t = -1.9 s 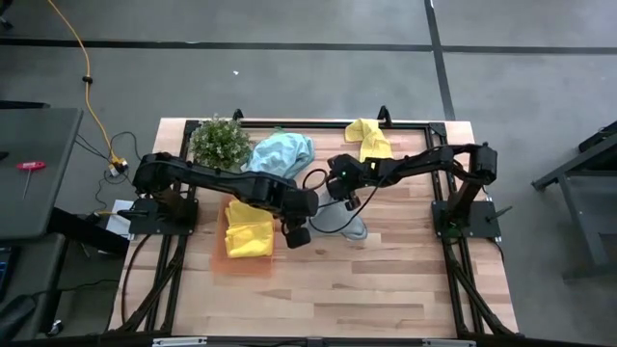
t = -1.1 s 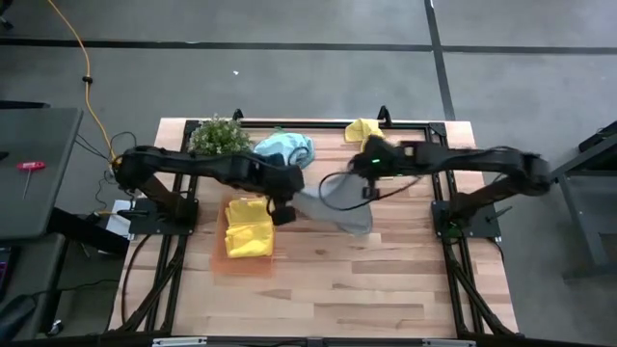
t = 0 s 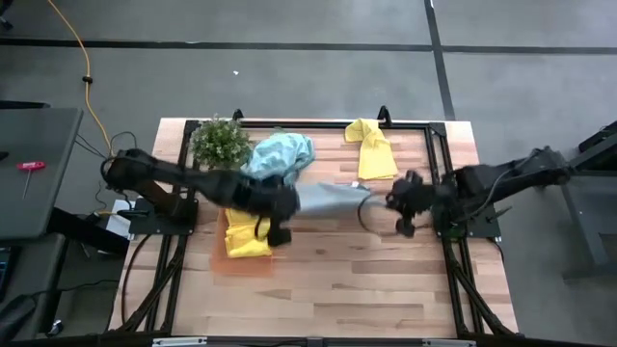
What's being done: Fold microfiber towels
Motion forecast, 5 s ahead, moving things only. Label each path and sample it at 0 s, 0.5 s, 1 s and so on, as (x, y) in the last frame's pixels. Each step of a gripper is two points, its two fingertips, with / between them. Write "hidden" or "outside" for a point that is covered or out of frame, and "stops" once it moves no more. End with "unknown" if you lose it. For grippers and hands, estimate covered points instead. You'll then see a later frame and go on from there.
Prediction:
gray microfiber towel: (335, 200) (332, 243) stops
robot's left gripper: (294, 217)/(294, 217) (291, 261)/(291, 261) (284, 244)/(284, 244) (283, 235)/(283, 235) (284, 230)/(284, 230) (280, 224)/(282, 227) (290, 210)/(293, 219) (308, 229)/(309, 240) stops
robot's right gripper: (384, 209)/(384, 209) (388, 268)/(388, 268) (372, 243)/(372, 243) (369, 236)/(369, 236) (369, 231)/(369, 231) (369, 231)/(370, 230) (366, 215)/(377, 204) (359, 213)/(370, 202) (356, 213)/(367, 202) (356, 213)/(367, 203) (360, 222)/(370, 210)

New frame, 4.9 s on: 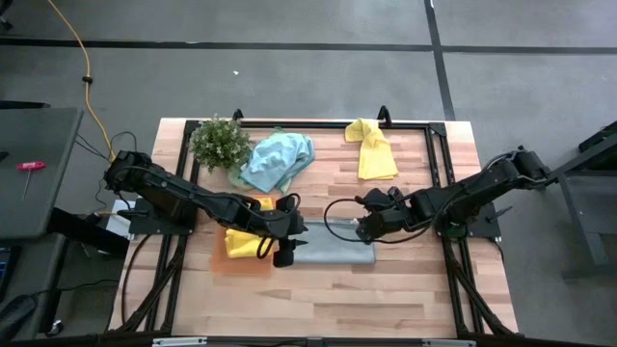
gray microfiber towel: (328, 241) (328, 241) (328, 241) (329, 241) (332, 240) (344, 238) (352, 237) (353, 237) (352, 238) (351, 238) (347, 238)
robot's left gripper: (308, 232)/(308, 243) (308, 231)/(308, 242) (317, 234)/(316, 245) (320, 238)/(320, 249) (321, 234)/(322, 245) (314, 234)/(314, 245) (316, 246)/(315, 257) (314, 249)/(314, 259) (311, 249)/(311, 253) (308, 256)/(308, 257) (308, 254)/(307, 261)
robot's right gripper: (358, 219)/(368, 208) (376, 248)/(383, 235) (360, 252)/(363, 239) (366, 242)/(366, 240) (367, 242)/(367, 242) (390, 234)/(390, 234) (387, 226)/(387, 226) (389, 222)/(389, 222) (386, 234)/(387, 232) (387, 261)/(385, 247) (389, 264)/(387, 249)

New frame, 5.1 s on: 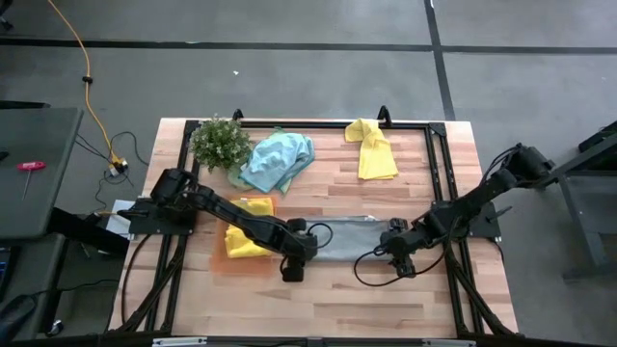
robot's left gripper: (307, 253)/(306, 262) (306, 262)/(304, 275) (305, 262)/(303, 275) (303, 258)/(302, 270) (302, 258)/(301, 270) (301, 259)/(300, 270) (301, 258)/(301, 269) (300, 259)/(300, 260) (298, 247)/(299, 247) (302, 235)/(302, 236) (308, 215)/(308, 215)
robot's right gripper: (388, 264)/(387, 249) (387, 263)/(386, 248) (387, 263)/(386, 248) (387, 262)/(385, 247) (386, 265)/(383, 250) (385, 268)/(382, 253) (385, 264)/(384, 255) (384, 257)/(384, 257) (386, 259)/(386, 259) (387, 249)/(387, 249) (387, 244)/(387, 244)

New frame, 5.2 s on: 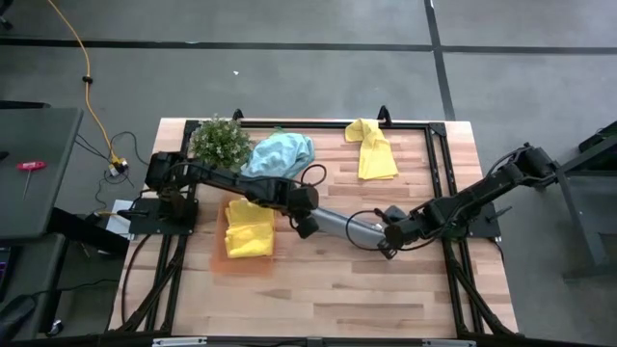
gray microfiber towel: (346, 227) (347, 227) (347, 226) (350, 227) (352, 230) (351, 234) (349, 235) (351, 234) (361, 233) (355, 235) (343, 236)
robot's left gripper: (309, 213)/(309, 213) (312, 207)/(313, 207) (305, 197)/(308, 203) (314, 212)/(315, 222) (310, 219)/(311, 228) (306, 241)/(308, 250) (308, 241)/(309, 250) (308, 239)/(310, 248) (310, 215)/(312, 225) (306, 231)/(308, 240) (306, 236)/(309, 246)
robot's right gripper: (387, 241)/(387, 241) (389, 236)/(389, 236) (388, 232)/(396, 226) (392, 238)/(404, 235) (387, 242)/(399, 243) (382, 237)/(395, 240) (384, 226)/(393, 227) (389, 228)/(389, 228) (406, 223)/(406, 223) (388, 225)/(388, 225) (358, 235)/(358, 235)

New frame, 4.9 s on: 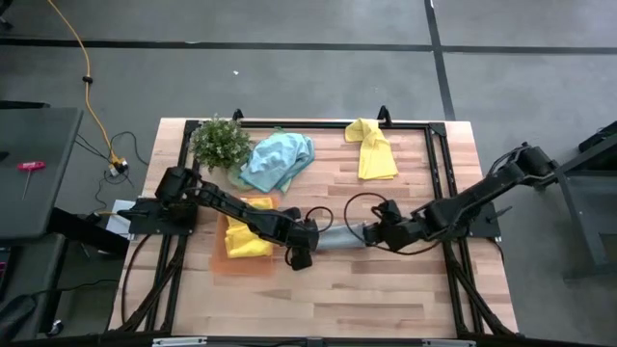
gray microfiber towel: (345, 236) (336, 237) (334, 237) (331, 236) (331, 236) (331, 236) (330, 236) (328, 236) (325, 236) (325, 236) (326, 242)
robot's left gripper: (306, 237)/(308, 247) (309, 236)/(311, 246) (310, 236)/(312, 245) (309, 234)/(311, 244) (305, 218)/(307, 228) (336, 234)/(336, 245) (326, 235)/(326, 246) (320, 236)/(320, 246) (319, 232)/(319, 243) (303, 246)/(303, 257) (289, 243)/(291, 252)
robot's right gripper: (363, 233)/(363, 233) (334, 235)/(334, 235) (320, 234)/(320, 234) (316, 227)/(321, 227) (326, 226)/(333, 219) (346, 238)/(346, 237) (350, 235)/(350, 235) (357, 225)/(357, 225) (360, 217)/(360, 217) (331, 229)/(335, 222) (335, 247)/(338, 238)

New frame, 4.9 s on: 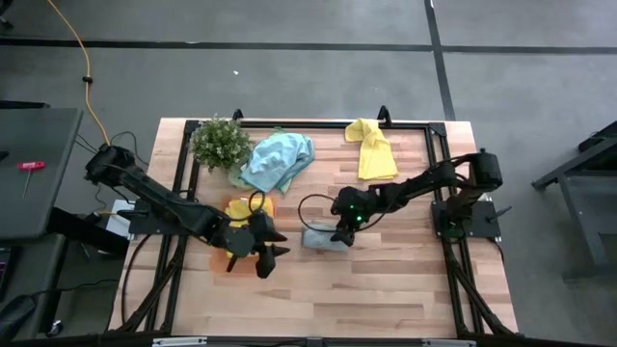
gray microfiber towel: (326, 238) (325, 254) (325, 255) (326, 255) (326, 255) (329, 255) (313, 231) (292, 228) (267, 244) (246, 256) (246, 243)
robot's left gripper: (289, 241)/(291, 250) (288, 241)/(290, 251) (291, 234)/(294, 244) (311, 254)/(309, 266) (325, 255)/(320, 271) (325, 244)/(323, 252) (314, 229)/(314, 229) (254, 209)/(254, 209) (239, 256)/(239, 256) (238, 257)/(238, 257) (239, 235)/(239, 235)
robot's right gripper: (332, 241)/(335, 232) (330, 257)/(337, 251) (326, 233)/(335, 231) (348, 201)/(358, 200) (355, 198)/(366, 196) (354, 198)/(364, 197) (354, 195)/(365, 193) stops

